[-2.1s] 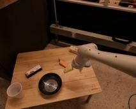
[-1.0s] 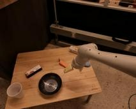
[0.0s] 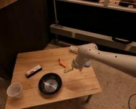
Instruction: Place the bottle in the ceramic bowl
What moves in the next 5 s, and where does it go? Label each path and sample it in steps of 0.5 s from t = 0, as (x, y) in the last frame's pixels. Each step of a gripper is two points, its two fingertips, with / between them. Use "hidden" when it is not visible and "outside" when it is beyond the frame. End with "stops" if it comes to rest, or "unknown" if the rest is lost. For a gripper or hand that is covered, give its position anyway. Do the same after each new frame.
robot's right gripper: (78, 70)/(65, 72) (78, 70)/(65, 72) (78, 70)/(65, 72) (78, 70)/(65, 72) (79, 68)/(66, 70) (81, 64)/(69, 68) (82, 60)/(69, 64) (84, 44)/(74, 50) (84, 38)/(75, 45) stops

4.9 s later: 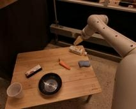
clear bottle with white label: (78, 51) (78, 51) (78, 51) (78, 51) (78, 51) (78, 51) (77, 51) (75, 52) (72, 53) (70, 51) (64, 61)
robot's right gripper: (84, 38)/(75, 45) (86, 36)/(78, 44) (86, 38)/(79, 46) (86, 41)/(80, 50) (85, 44)/(79, 52) (84, 46)/(79, 54) (82, 49)/(77, 56) (78, 52)/(76, 55) (75, 53)/(74, 54) (71, 55)/(71, 56) (67, 64)/(68, 65)

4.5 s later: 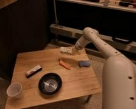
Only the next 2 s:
clear bottle with white label: (70, 51) (64, 61) (59, 70) (59, 76) (59, 79)
robot's right gripper: (71, 55)/(71, 56) (67, 64)/(68, 65) (63, 71)/(64, 72) (63, 74)/(64, 81) (63, 71)/(65, 83)

